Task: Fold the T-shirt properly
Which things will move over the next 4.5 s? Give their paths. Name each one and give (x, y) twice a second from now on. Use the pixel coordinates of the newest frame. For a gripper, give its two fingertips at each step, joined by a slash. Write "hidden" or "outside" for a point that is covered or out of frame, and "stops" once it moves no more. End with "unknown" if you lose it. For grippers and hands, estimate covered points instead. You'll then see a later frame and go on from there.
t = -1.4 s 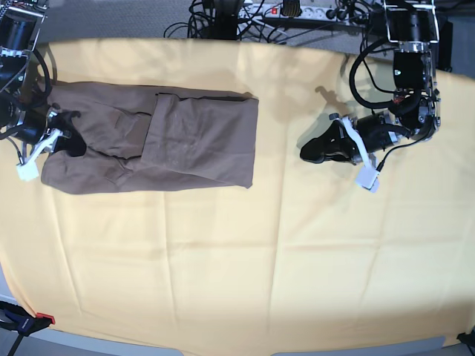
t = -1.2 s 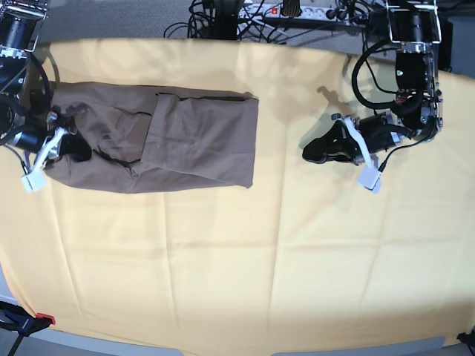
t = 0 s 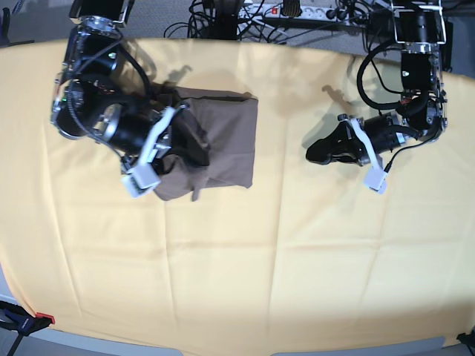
brown T-shirt: (203, 141) (209, 144) (212, 147) (212, 146) (212, 145) (214, 144) (216, 137) (218, 131) stops
robot's left gripper: (308, 156)/(308, 156) (308, 155)/(308, 155) (309, 155)/(309, 155) (311, 152)/(311, 152) (311, 152)/(310, 152) (310, 154)/(310, 154) (310, 154)/(310, 154) (309, 154)/(309, 154) (294, 199)/(294, 198) (239, 202)/(223, 179)
robot's right gripper: (208, 168)/(206, 170) (269, 135)/(247, 163) (277, 146)/(256, 185) (186, 152)/(157, 177) (181, 155)/(178, 157) (249, 115)/(247, 118) (288, 82)/(287, 86) (310, 54)/(302, 90) (200, 145)/(174, 168) (123, 148)/(94, 160)

